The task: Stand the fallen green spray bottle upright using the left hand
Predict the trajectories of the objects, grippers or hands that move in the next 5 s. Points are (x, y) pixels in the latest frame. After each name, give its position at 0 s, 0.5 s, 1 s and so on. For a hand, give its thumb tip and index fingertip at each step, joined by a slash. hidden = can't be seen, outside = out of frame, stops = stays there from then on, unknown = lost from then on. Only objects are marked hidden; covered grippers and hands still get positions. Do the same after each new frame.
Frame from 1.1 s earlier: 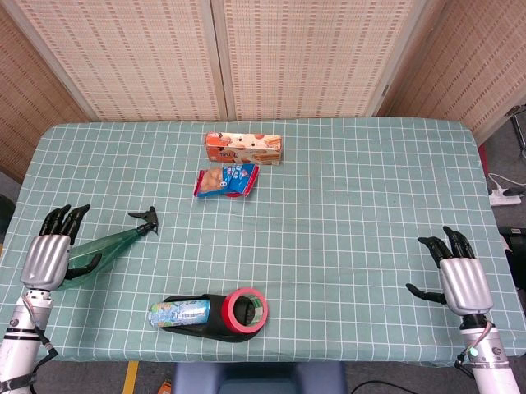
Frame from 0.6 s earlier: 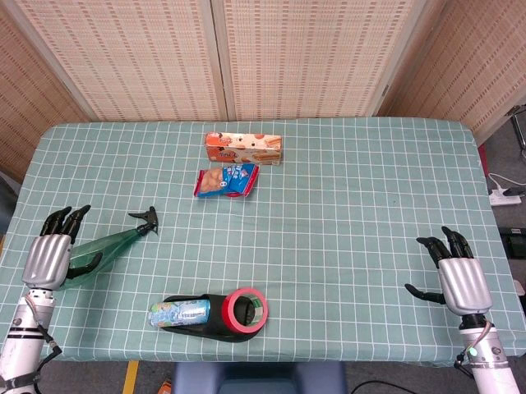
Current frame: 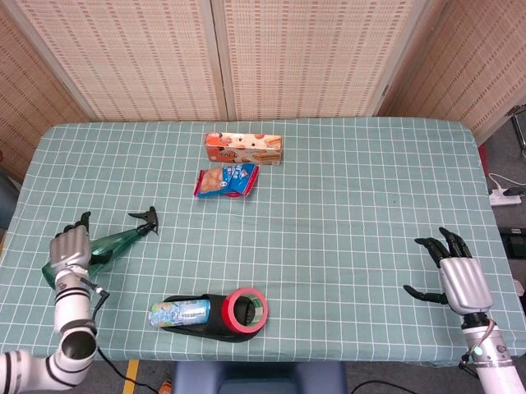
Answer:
green spray bottle: (95, 255) (95, 255) (95, 255) (95, 255) (95, 255) (95, 254) (95, 243) (109, 182) (120, 167) (130, 184) (131, 183)
left robot hand: (112, 252)/(89, 213) (128, 247)/(109, 206) (130, 248)/(113, 215) (130, 249)/(118, 222) (129, 247)/(118, 225) (127, 243)/(114, 224) (126, 229)/(113, 213) (122, 175)/(96, 157) (118, 155)/(89, 148) (133, 173)/(108, 163) (136, 172)/(112, 162)

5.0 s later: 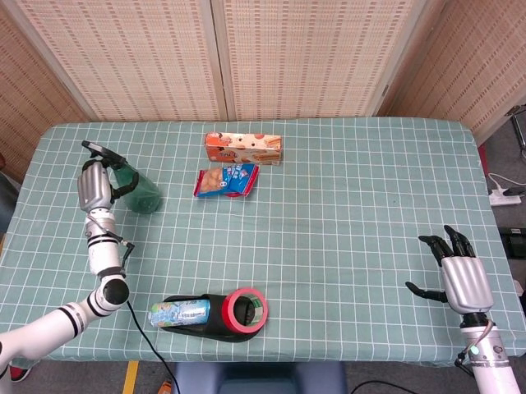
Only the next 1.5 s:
left robot hand: (136, 172)/(112, 162) (138, 176)/(109, 160) (141, 181)/(103, 156) (139, 181)/(99, 154)

